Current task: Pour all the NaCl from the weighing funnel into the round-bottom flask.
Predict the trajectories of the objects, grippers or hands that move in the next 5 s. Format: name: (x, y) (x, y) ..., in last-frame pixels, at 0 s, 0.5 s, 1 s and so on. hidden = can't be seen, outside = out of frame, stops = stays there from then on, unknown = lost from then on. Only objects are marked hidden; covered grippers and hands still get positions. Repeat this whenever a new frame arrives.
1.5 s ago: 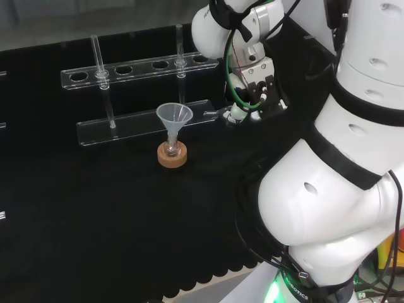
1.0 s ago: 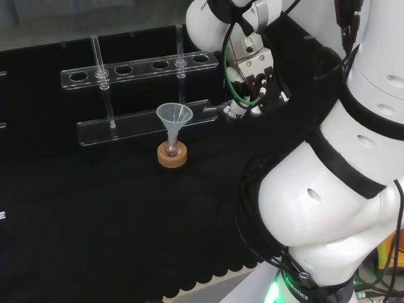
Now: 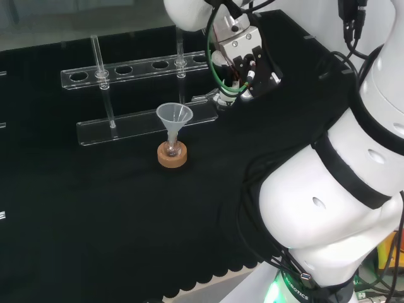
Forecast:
clear glass weighing funnel: (215, 97) (211, 98) (206, 100) (203, 102) stops
robot's hand: (228, 102) (222, 103) (217, 105) (215, 103) (215, 102) (211, 98) stops

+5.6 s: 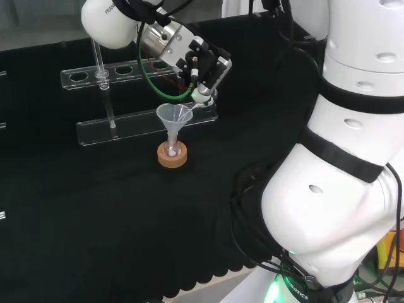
robot's hand: (214, 98) (214, 98) (213, 98) (212, 97) (211, 97) (211, 96) (209, 95) (209, 94) (207, 94) stops

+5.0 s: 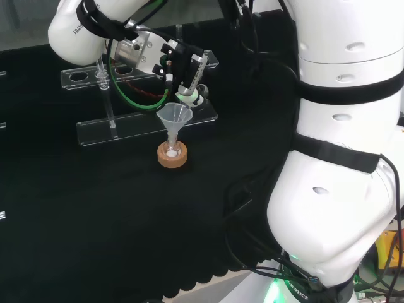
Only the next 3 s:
clear glass weighing funnel: (195, 100) (195, 98) (196, 97) (197, 97) (199, 98) (201, 97) (204, 95)
robot's hand: (206, 95) (206, 93) (206, 92) (208, 94) (211, 96) (213, 97) (218, 96)

